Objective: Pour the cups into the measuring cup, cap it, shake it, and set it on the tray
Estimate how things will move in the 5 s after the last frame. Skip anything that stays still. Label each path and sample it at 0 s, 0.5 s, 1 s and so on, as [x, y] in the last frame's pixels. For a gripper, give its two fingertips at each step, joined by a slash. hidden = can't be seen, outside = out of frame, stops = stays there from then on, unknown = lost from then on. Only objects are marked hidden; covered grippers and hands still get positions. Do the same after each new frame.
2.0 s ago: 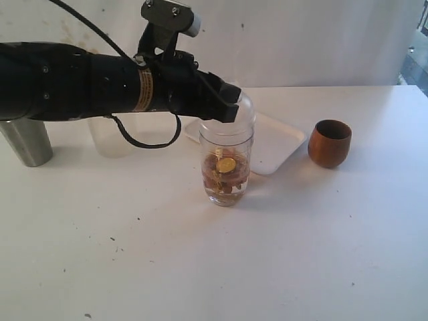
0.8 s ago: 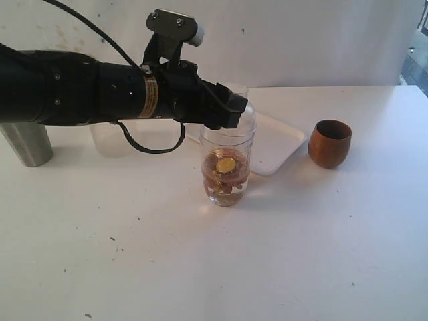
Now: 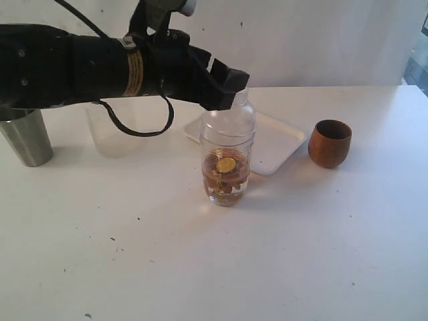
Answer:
clear plastic shaker: [227, 148] [227, 148] [227, 148] [228, 150] [230, 151] [231, 152] [231, 152] [231, 152] [231, 152] [236, 148] [241, 145]
robot's left gripper: [210, 59]/[245, 80] [243, 51]/[243, 51] [238, 91]/[238, 91] [239, 95]/[239, 95] [242, 101]/[242, 101] [246, 84]/[246, 84] [246, 95]/[246, 95] [217, 52]/[267, 81] [203, 131]/[245, 167] [208, 152]/[249, 183] [222, 143]/[261, 174]

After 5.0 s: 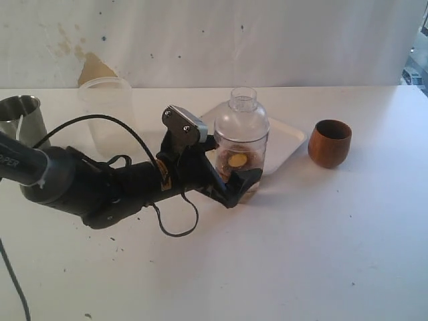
clear plastic shaker: [241, 145] [241, 145] [242, 146] [231, 134] [205, 106] [165, 79] [126, 51] [89, 45] [53, 47] [17, 48] [21, 46]
robot's left gripper: [221, 143]/[260, 175] [231, 137]/[270, 165] [235, 141]/[269, 163] [234, 134]/[266, 161] [188, 104]/[228, 122] [176, 98]/[217, 115] [131, 60]/[177, 74] outside/[42, 27] outside/[21, 65] outside/[29, 74] [1, 17]/[27, 61]

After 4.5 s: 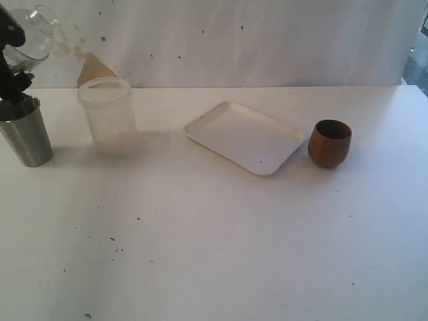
clear plastic shaker: [15, 48] [21, 45] [28, 43] [29, 43] [35, 48] [35, 49] [35, 47] [42, 48] [49, 52] stops
robot's left gripper: outside/[29, 72] [3, 19]/[29, 63] [13, 18]/[31, 65] [17, 21]/[32, 67] [23, 22]/[30, 69] [24, 22]/[27, 69] [24, 21]/[27, 68] [28, 24]/[28, 69] [46, 28]/[41, 72] [46, 28]/[35, 70] [50, 22]/[38, 64]

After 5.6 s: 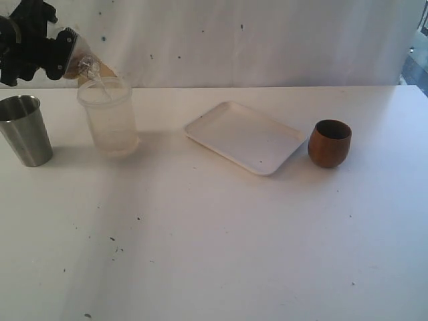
clear plastic shaker: [53, 49] [53, 48] [54, 47] [49, 45] [52, 47] [53, 46] [52, 45] [52, 44] [67, 44] stops
robot's left gripper: [53, 18]/[39, 59] [54, 15]/[38, 56] [56, 12]/[39, 52] [49, 14]/[31, 54] [53, 16]/[34, 55] [55, 14]/[36, 53] [61, 8]/[43, 47] [59, 13]/[36, 49] [73, 14]/[48, 48] [74, 18]/[45, 49] [77, 16]/[48, 47]

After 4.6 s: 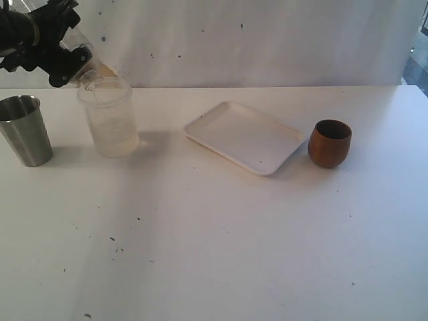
clear plastic shaker: [64, 44] [66, 44] [66, 43] [67, 43] [67, 43] [76, 36] [111, 5] [210, 58] [232, 80] [236, 94] [239, 106]
robot's left gripper: [75, 18]/[46, 48] [77, 16]/[48, 47] [77, 16]/[48, 47] [79, 15]/[50, 46] [79, 15]/[50, 46] [70, 7]/[72, 53] outside [220, 58]/[253, 70] [229, 63]/[264, 74] [230, 58]/[266, 70] [231, 12]/[269, 26]

